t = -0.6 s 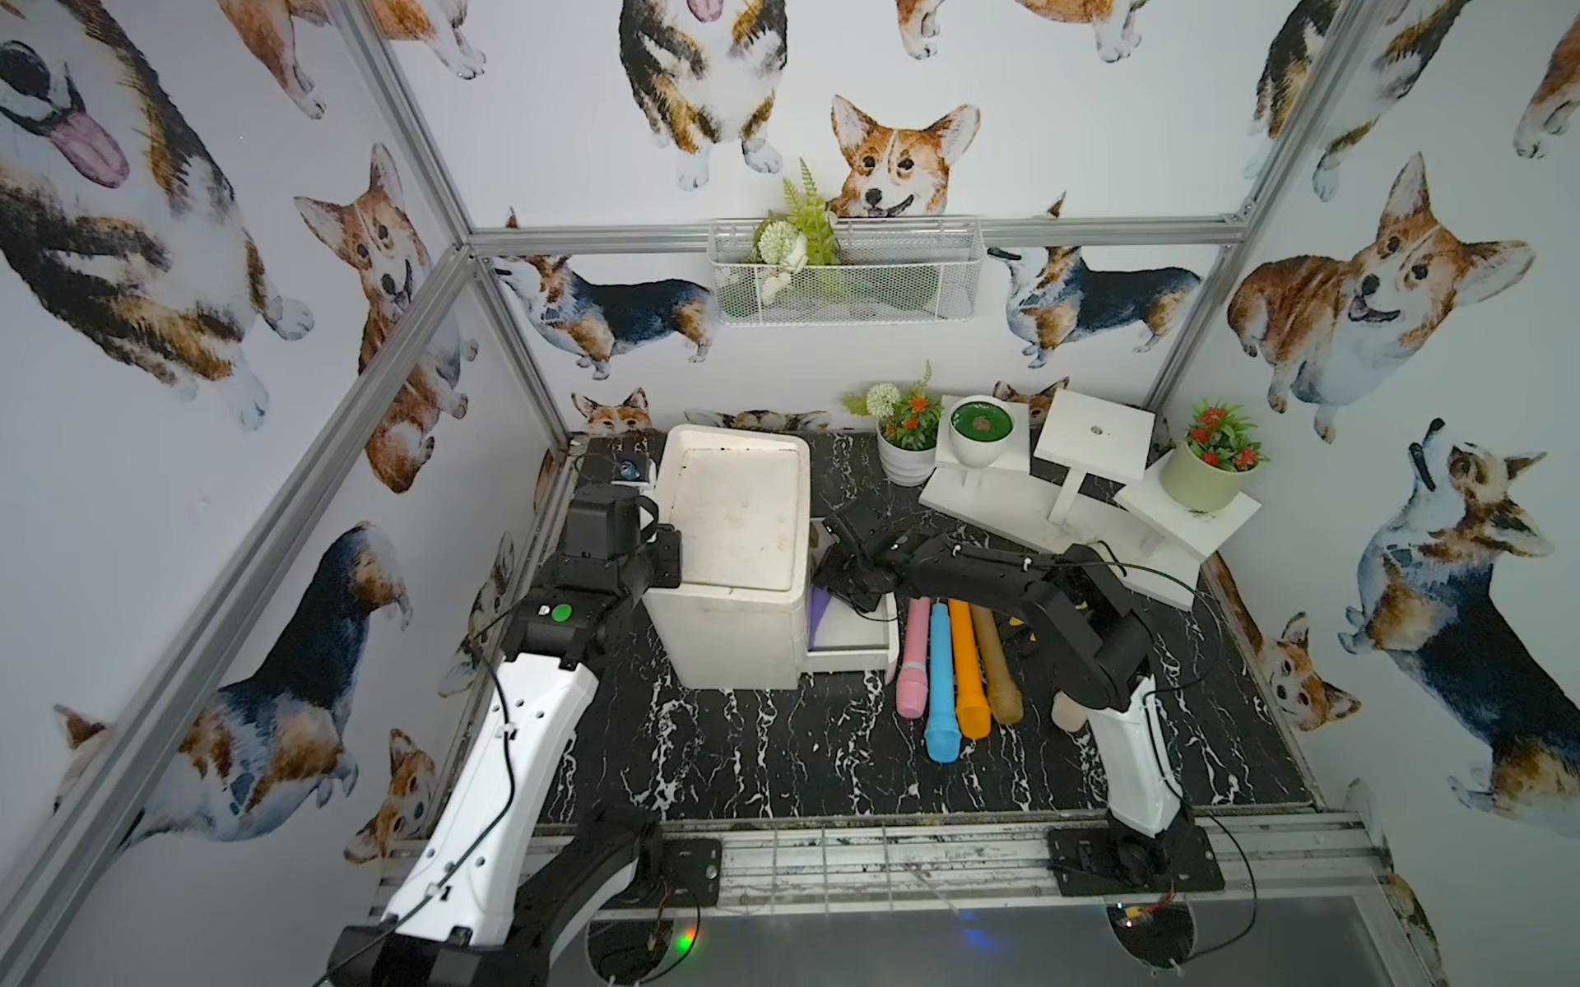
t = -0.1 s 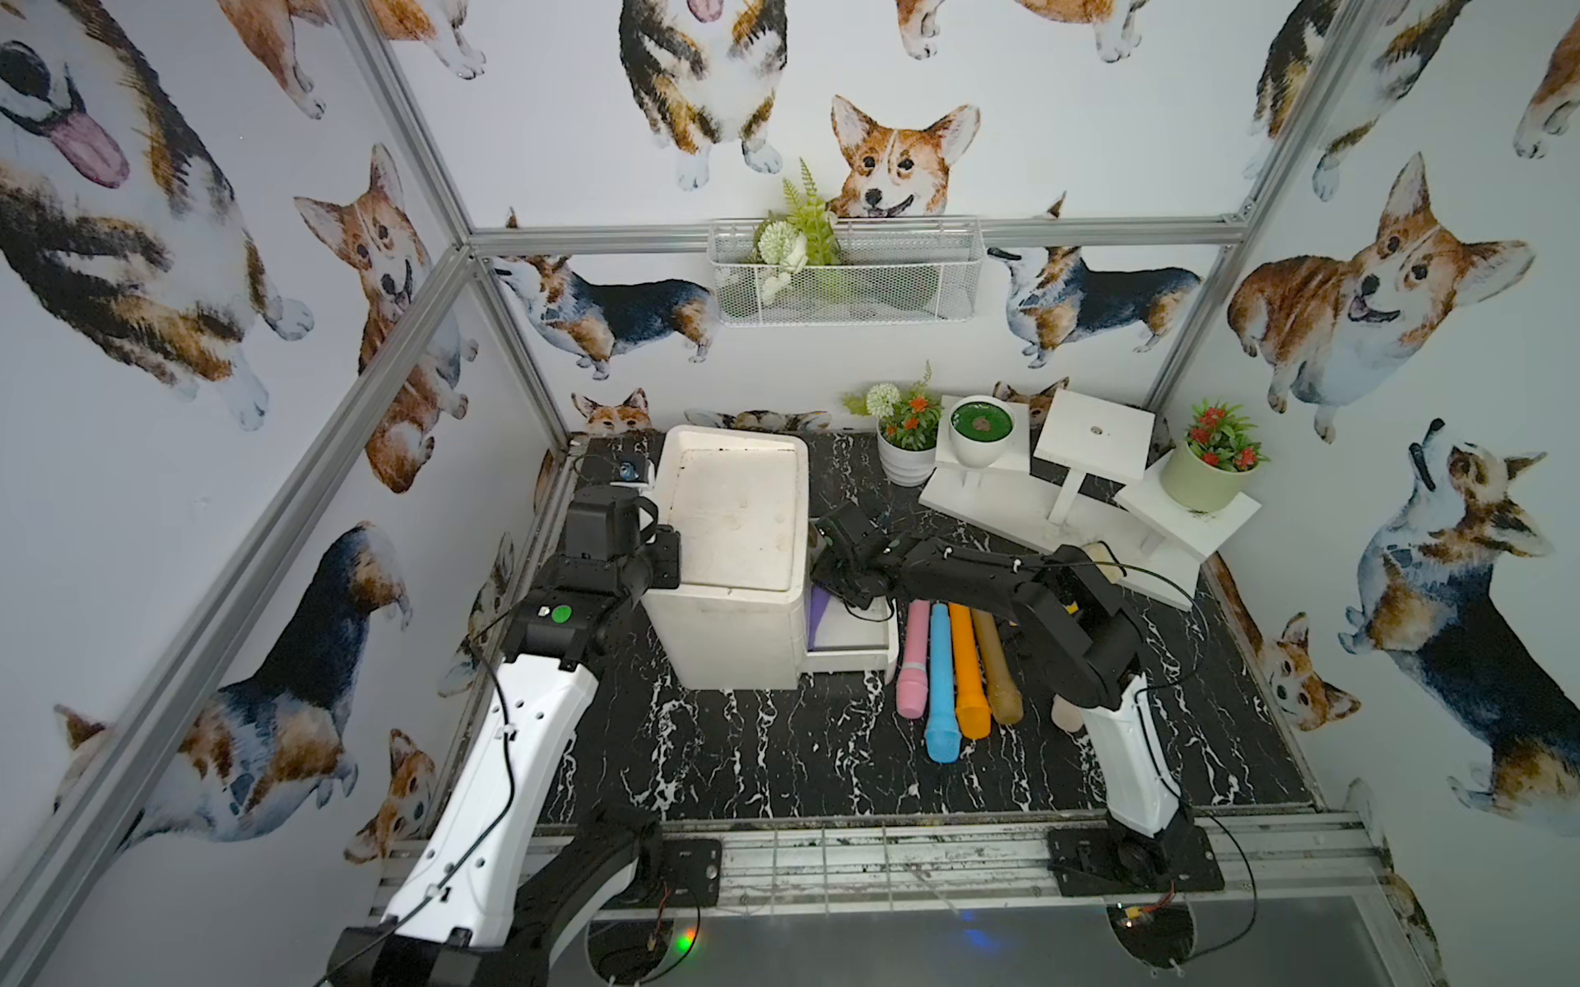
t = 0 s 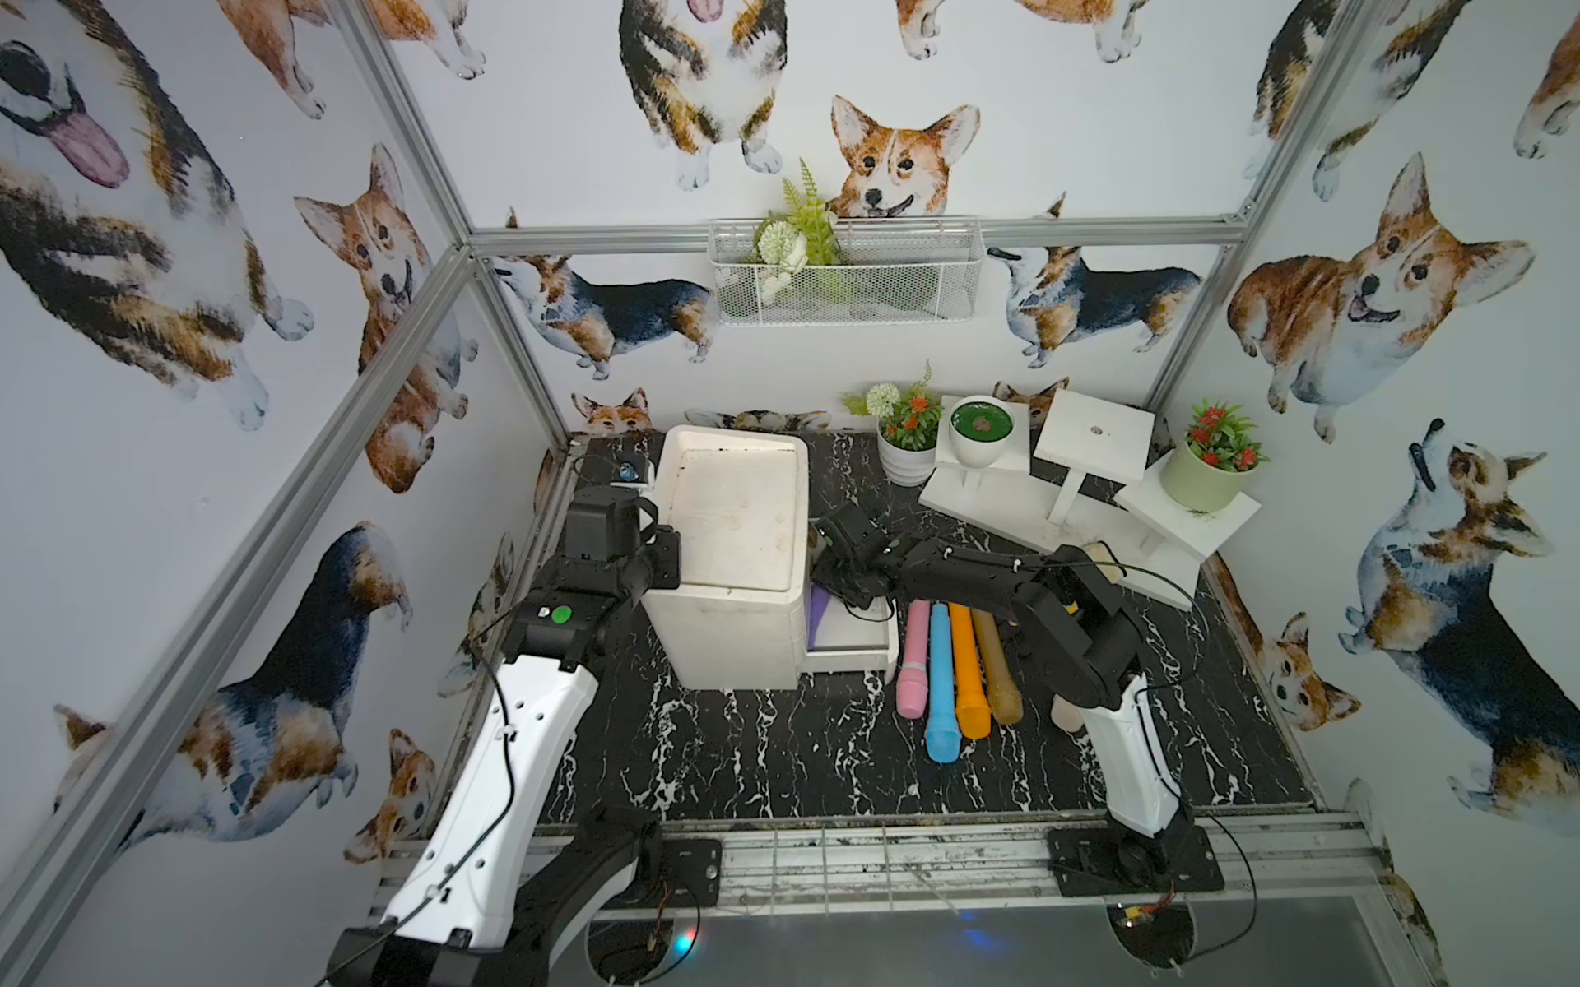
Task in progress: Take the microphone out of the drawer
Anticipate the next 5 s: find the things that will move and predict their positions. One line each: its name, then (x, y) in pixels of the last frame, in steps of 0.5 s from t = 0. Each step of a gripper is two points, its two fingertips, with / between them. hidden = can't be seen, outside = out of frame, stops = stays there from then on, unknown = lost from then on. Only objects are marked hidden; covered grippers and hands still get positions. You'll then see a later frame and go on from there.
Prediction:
purple microphone: (817, 597) (833, 597) (848, 597) (875, 598) (980, 615) (1081, 673) (1110, 699) stops
robot's right gripper: (814, 577)/(830, 588) (820, 571)/(836, 581) (833, 552)/(852, 558) (868, 531)/(888, 535) (981, 544)/(1004, 550) (1092, 604)/(1115, 615) (1126, 642)/(1148, 657) (1137, 657)/(1155, 674) (1124, 675)/(1142, 692) (1114, 667)/(1142, 694) (1120, 645)/(1156, 679)

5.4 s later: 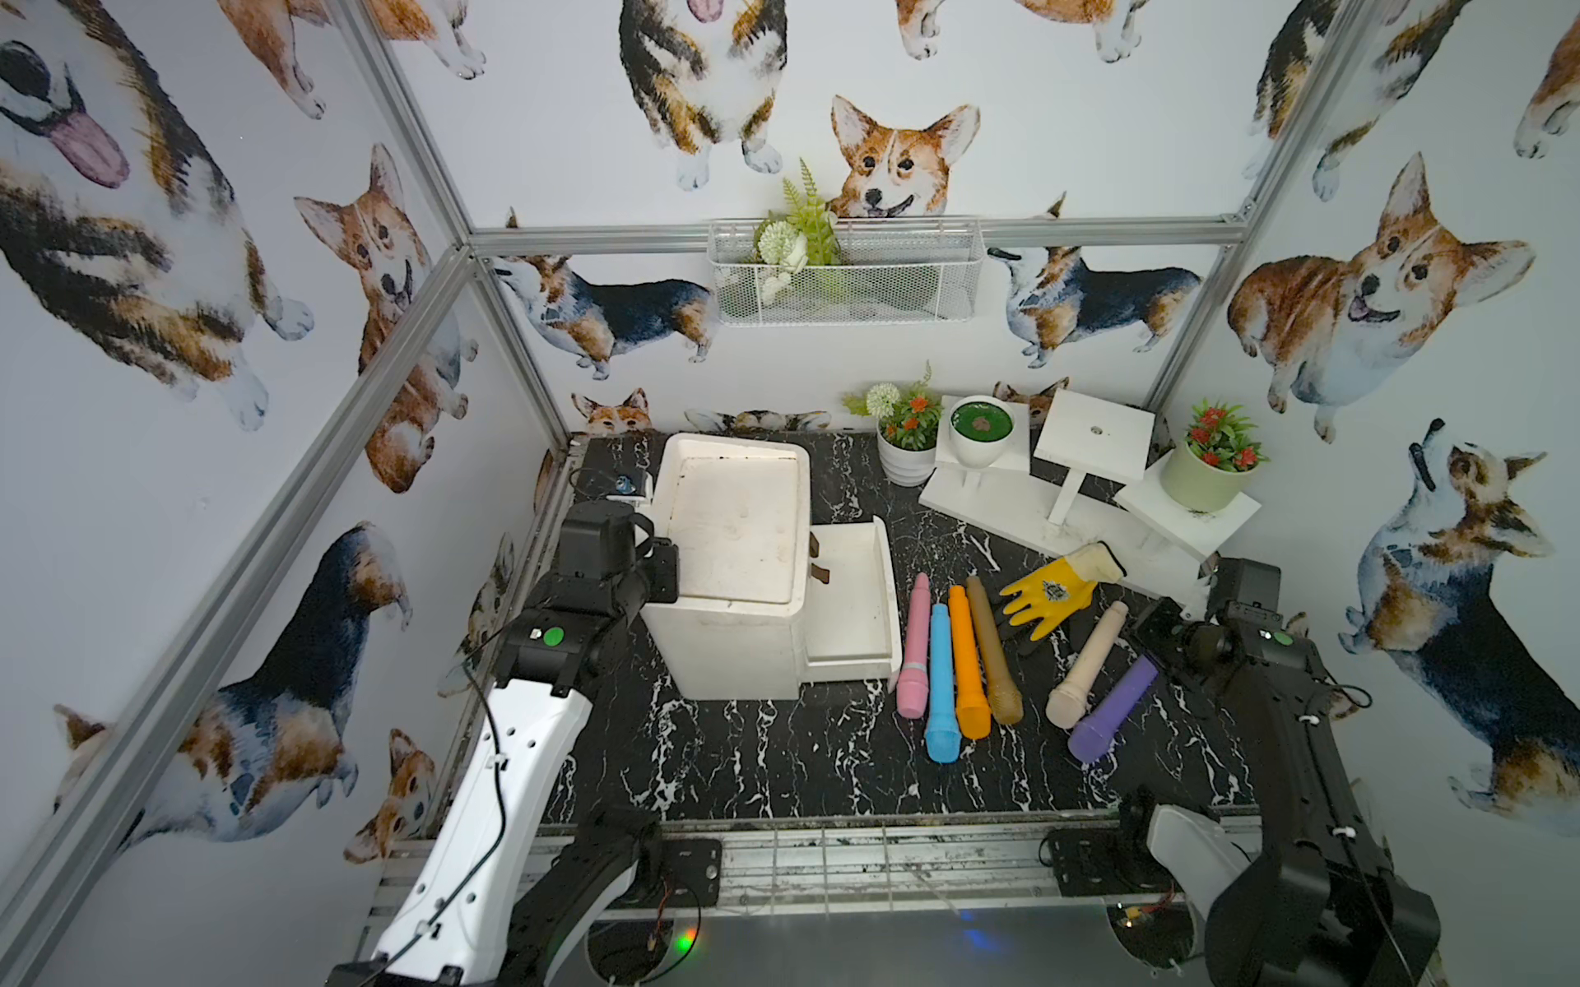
white drawer: (847, 600) (847, 600) (847, 600) (832, 601) (795, 605) (776, 606) (765, 607) hidden hidden hidden hidden
robot's left gripper: (646, 541)/(658, 542) (645, 541)/(658, 542) (645, 542)/(658, 542) (645, 542)/(658, 543) (646, 542)/(658, 542) (646, 542)/(658, 542) (628, 539)/(670, 541) (585, 520)/(658, 519) (510, 570)/(597, 548) (522, 640)/(590, 602) (606, 613)/(668, 599)
robot's right gripper: (1122, 626)/(1140, 645) (1049, 608)/(1050, 609) (952, 585)/(953, 585) (889, 577)/(890, 578) (844, 588)/(845, 588) (812, 589)/(813, 590) (833, 573)/(845, 579) (951, 566)/(973, 570) (1086, 594)/(1127, 608) (1096, 607)/(1141, 620) (1068, 596)/(1111, 601)

